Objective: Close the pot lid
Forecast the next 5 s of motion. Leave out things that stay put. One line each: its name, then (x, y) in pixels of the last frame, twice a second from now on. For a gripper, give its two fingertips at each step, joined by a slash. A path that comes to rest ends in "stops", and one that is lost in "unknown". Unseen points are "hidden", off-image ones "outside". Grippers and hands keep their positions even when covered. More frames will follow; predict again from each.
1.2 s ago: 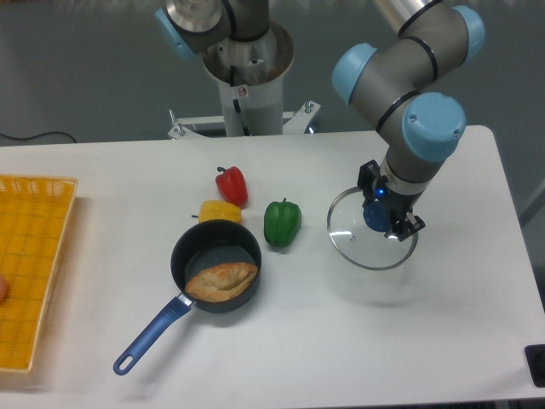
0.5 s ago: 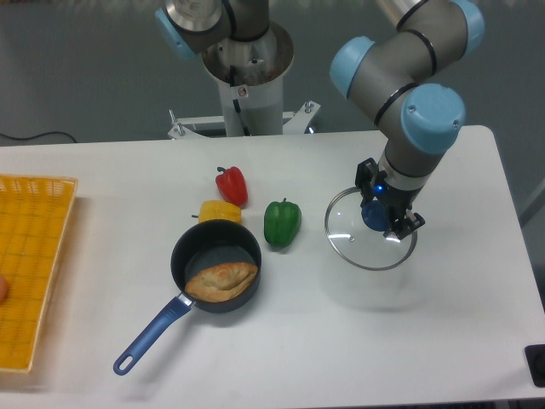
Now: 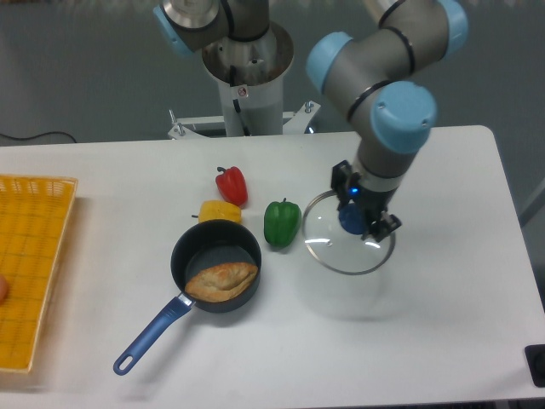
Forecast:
glass lid with blue knob: (348, 232) (310, 239) (290, 233) (267, 238) (244, 248) (229, 253) (222, 256) (218, 256) (217, 257) stops
gripper: (367, 234)/(347, 211) (322, 241)/(302, 219) (301, 232)/(283, 209) (280, 238)/(261, 215) (251, 255)/(232, 233) (237, 255)/(219, 233) (231, 260)/(214, 238) (228, 260)/(210, 238) (226, 261)/(209, 240) stops

